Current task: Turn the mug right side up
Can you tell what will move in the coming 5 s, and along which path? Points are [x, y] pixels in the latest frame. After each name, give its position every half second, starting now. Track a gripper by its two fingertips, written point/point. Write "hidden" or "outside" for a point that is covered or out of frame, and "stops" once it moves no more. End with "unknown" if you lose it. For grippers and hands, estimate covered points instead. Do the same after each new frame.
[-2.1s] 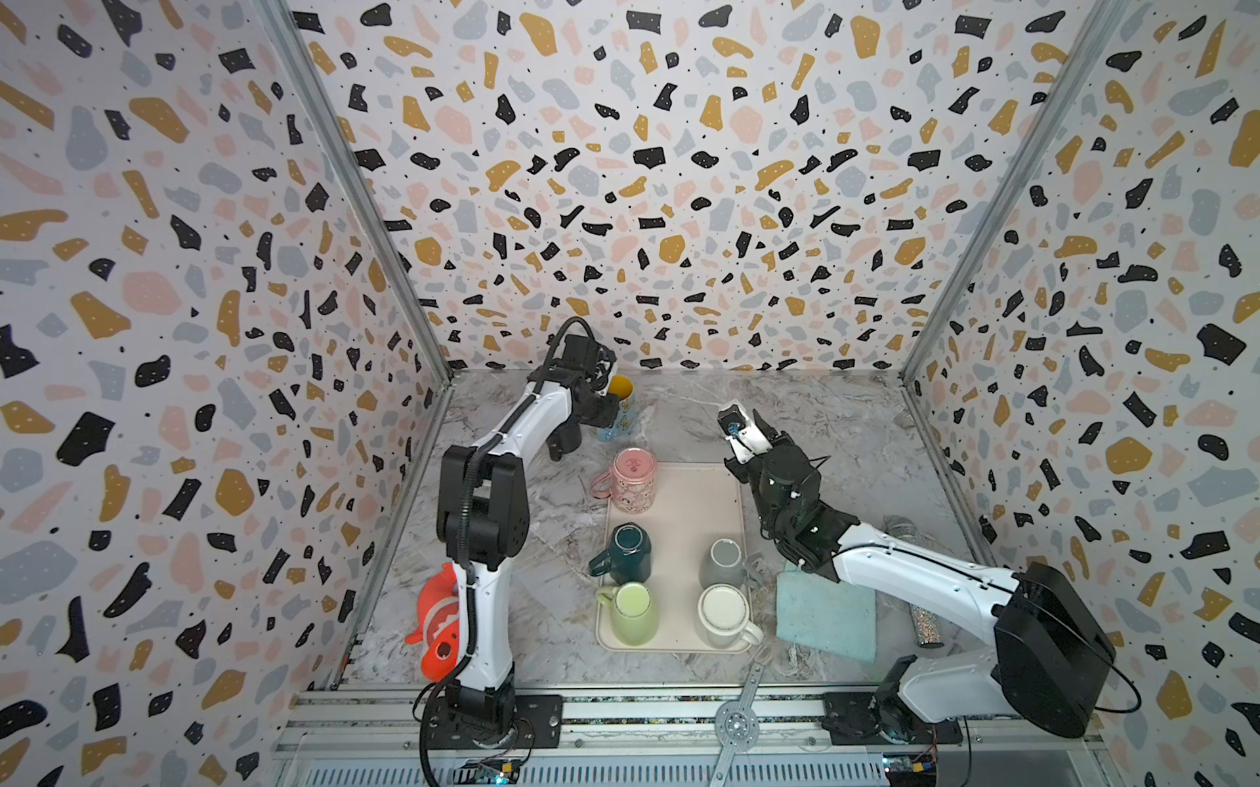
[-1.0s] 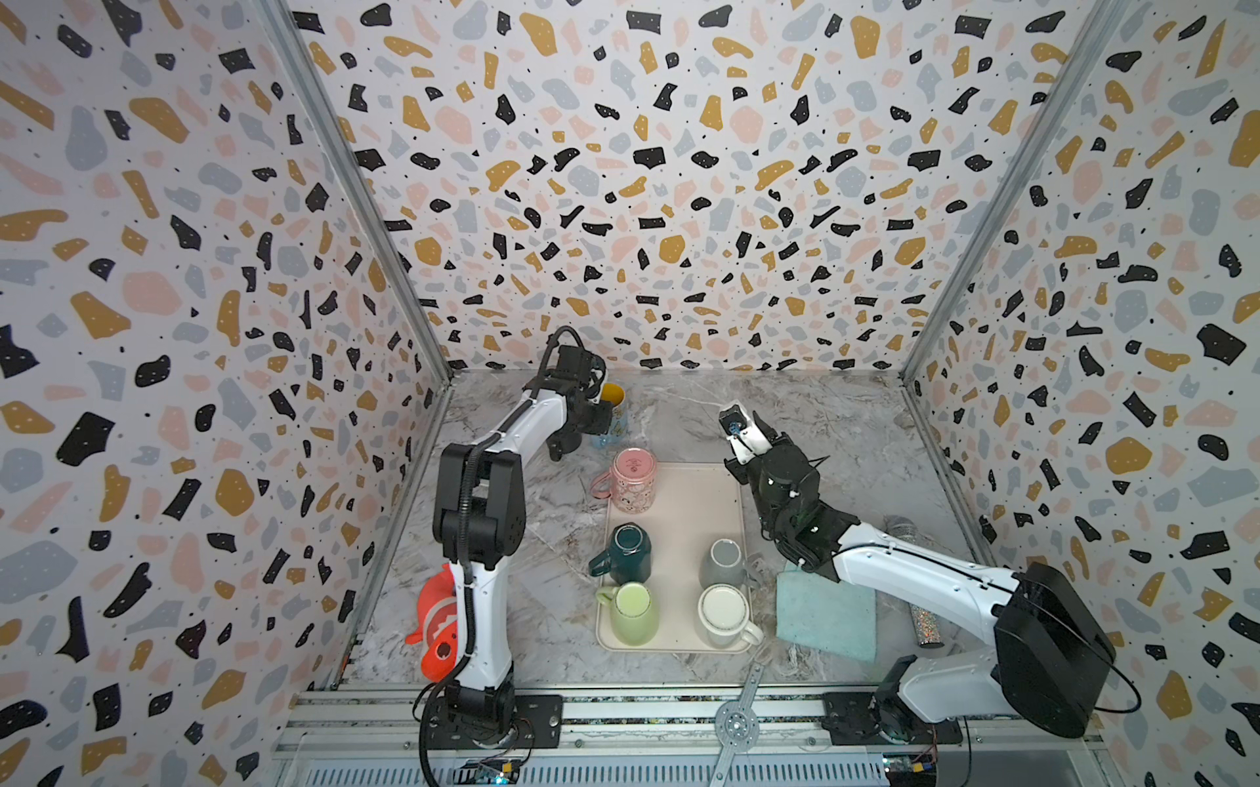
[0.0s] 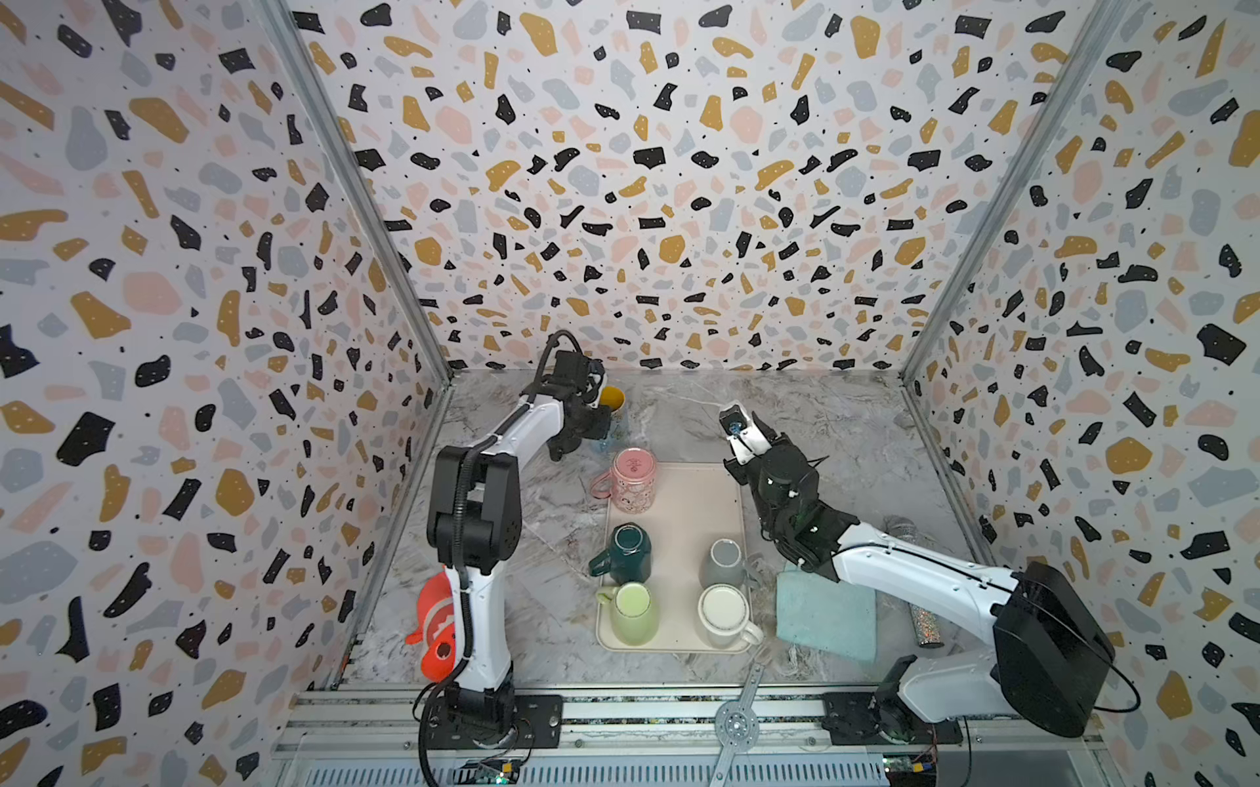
robot's left gripper: [601, 427]/[608, 428] [601, 430]/[609, 431] [599, 430]/[613, 431] [595, 432]/[611, 434] [583, 441]/[601, 443] [586, 464]/[602, 451] [588, 499]/[588, 477] [593, 496]/[587, 475] [600, 489]/[594, 470] stops

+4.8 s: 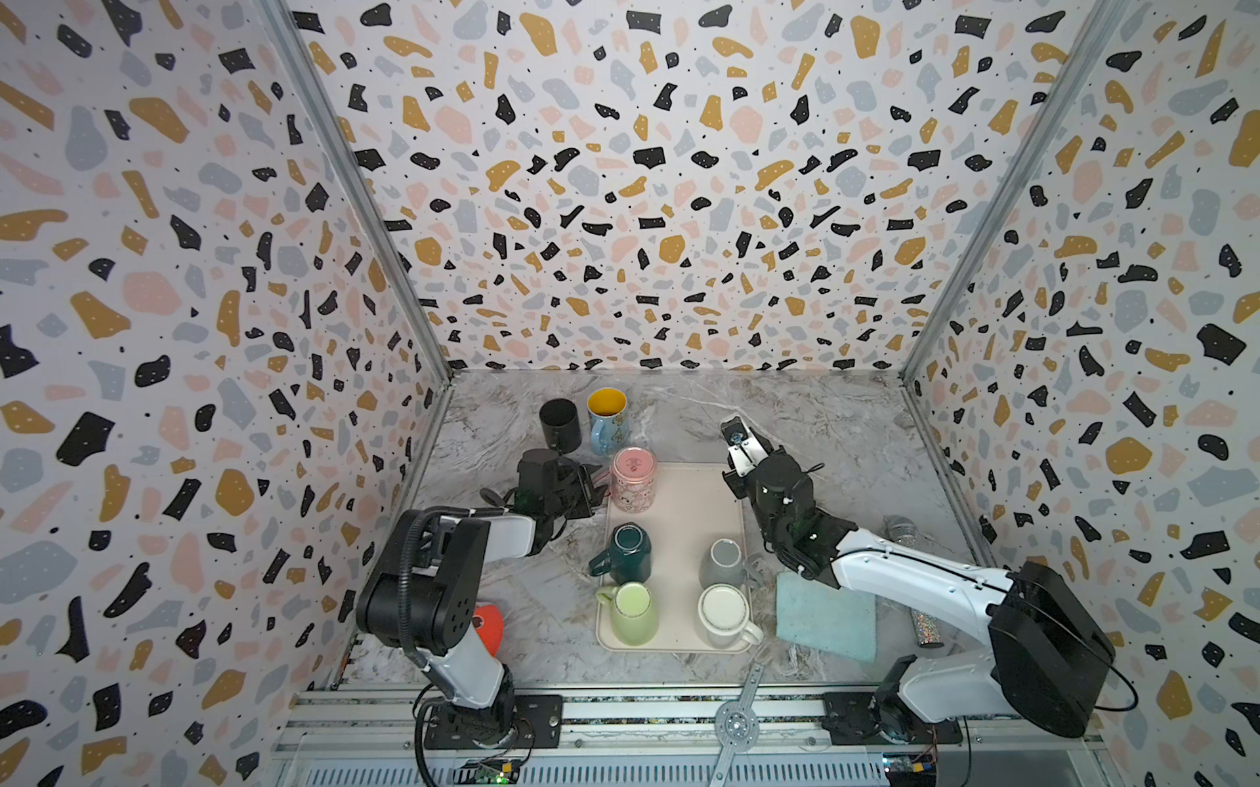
pink patterned mug: [632, 480] [631, 487] [633, 491] [642, 471] [639, 444] [635, 443] [629, 446] [615, 442] [617, 441] stops
robot's left gripper: [605, 485]/[600, 467] [609, 480]/[606, 469] [617, 470]/[616, 468] [626, 443]/[625, 441] [629, 404]/[629, 402] [643, 399]/[644, 399] [652, 418]/[654, 418] [656, 440]/[658, 442] [667, 449]/[669, 450] stops
robot's right gripper: [738, 437]/[752, 430] [737, 439]/[751, 432] [738, 439]/[751, 432] [738, 439]/[752, 432] [739, 437]/[753, 431] [741, 436]/[755, 429] [727, 417]/[743, 409] [709, 420]/[730, 407] [680, 432]/[700, 412] [673, 434]/[693, 413] [670, 449]/[687, 424]

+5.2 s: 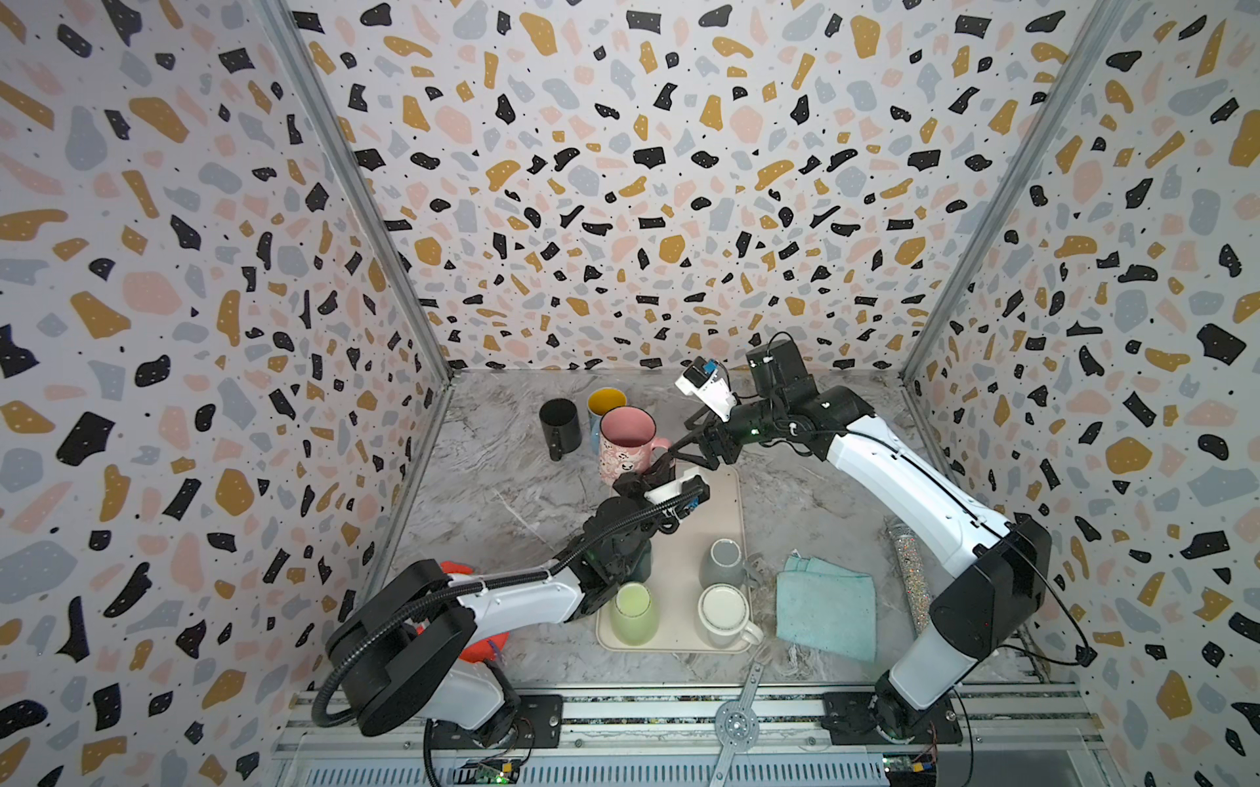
pink patterned mug: [628, 443] [634, 447] [634, 447] [634, 446] [635, 444] [637, 441] [653, 429] [672, 414] [664, 411] stops
robot's left gripper: [671, 456]/[672, 458] [674, 461]/[676, 463] [674, 461]/[676, 463] [674, 461]/[676, 463] [673, 461]/[675, 463] [671, 459]/[676, 466] [666, 441]/[675, 451] [621, 402]/[639, 410] [569, 387]/[591, 391] stops
robot's right gripper: [668, 454]/[683, 429] [665, 460]/[678, 438] [662, 462]/[673, 443] [661, 467]/[668, 453] [662, 461]/[666, 456] [663, 459]/[667, 454] [676, 446]/[682, 442] [684, 433]/[691, 430] [673, 426]/[680, 423] stops

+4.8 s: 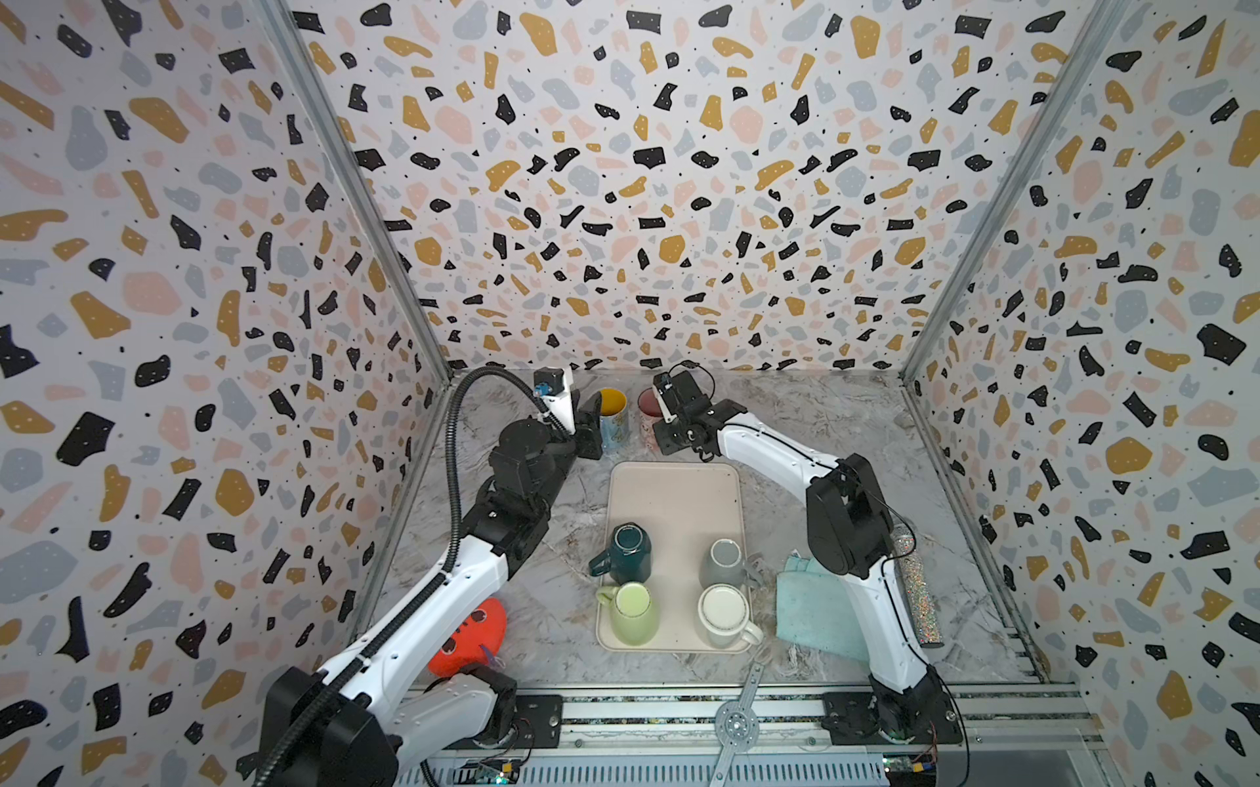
robot's left gripper: [578, 392]/[598, 394] [577, 392]/[596, 394] [576, 393]/[596, 394] [576, 393]/[595, 395] [576, 395]/[595, 396] [575, 396]/[596, 398] [561, 393]/[589, 395] [530, 406]/[562, 397] [552, 474]/[564, 449] [567, 519]/[569, 490] [564, 544]/[568, 513]
robot's right gripper: [665, 432]/[672, 430] [662, 433]/[669, 431] [659, 434]/[669, 430] [648, 429]/[668, 422] [648, 434]/[669, 428] [650, 446]/[674, 440] [680, 431]/[712, 424] [722, 438]/[756, 434] stops

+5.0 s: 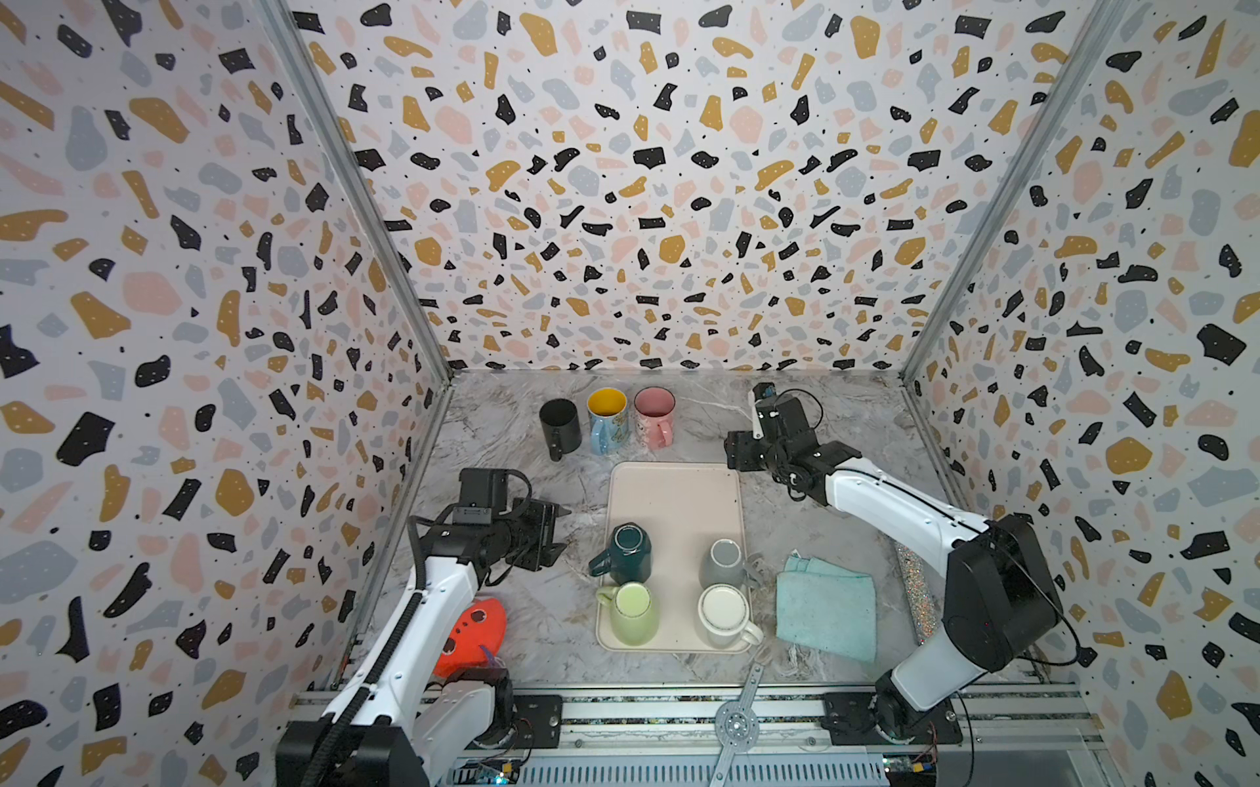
dark teal mug: [626, 553] [626, 553] [626, 553] [630, 551] [633, 551] [636, 557] [637, 560] [635, 544] [631, 509] [614, 480] [607, 462]
robot's left gripper: [564, 543]/[568, 513] [584, 561]/[589, 530] [596, 562]/[600, 532] [601, 562]/[606, 533] [609, 562]/[614, 536] [612, 558]/[615, 541] [621, 546]/[622, 539] [630, 522]/[631, 518] [636, 479]/[637, 477] [626, 447]/[628, 446] [621, 423]/[623, 423]

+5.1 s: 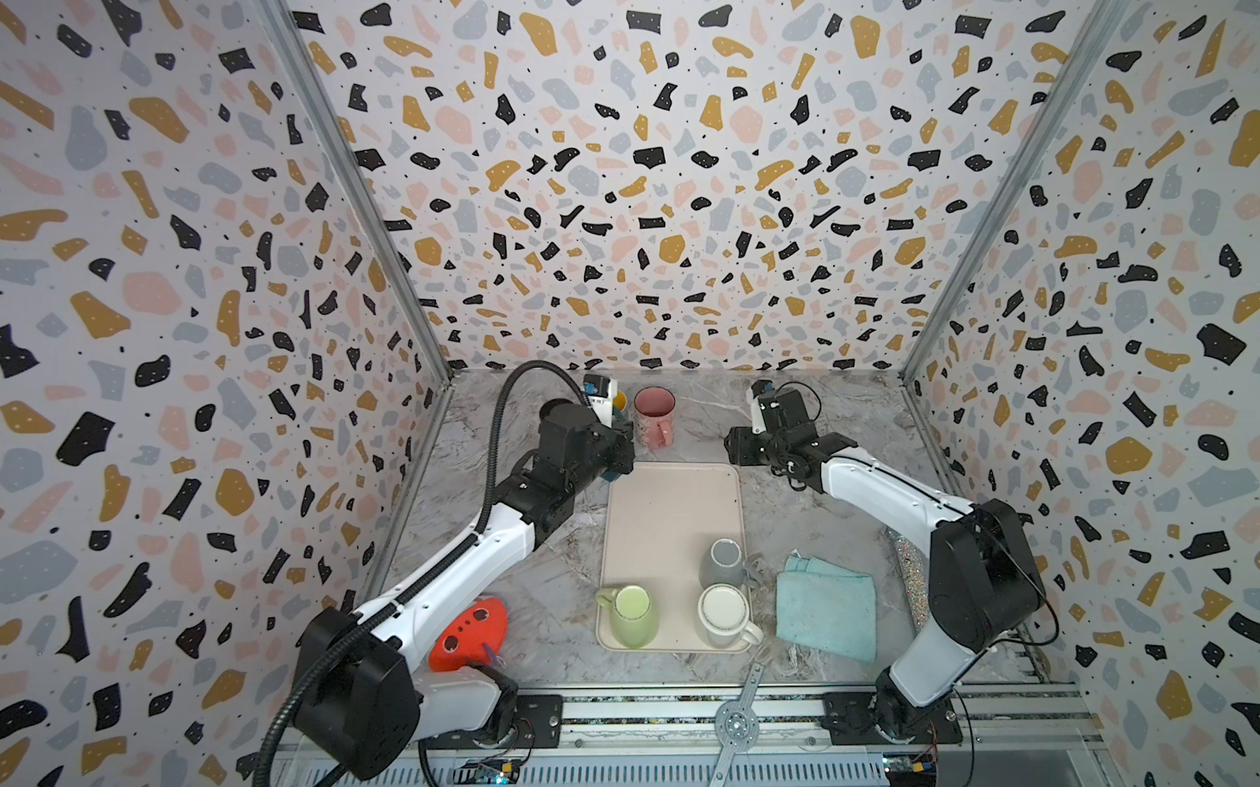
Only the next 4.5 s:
robot's left gripper: [626, 423]/[629, 424] [638, 452]/[640, 453] [642, 462]/[644, 463] [642, 460]/[643, 461] [647, 459]/[648, 460] [647, 461]/[649, 462] stops
robot's right gripper: [725, 442]/[751, 442] [709, 425]/[734, 421] [682, 417]/[700, 406] [662, 432]/[675, 410] [647, 450]/[659, 421] [645, 458]/[654, 431] [645, 466]/[651, 446] [642, 471]/[646, 454] stops

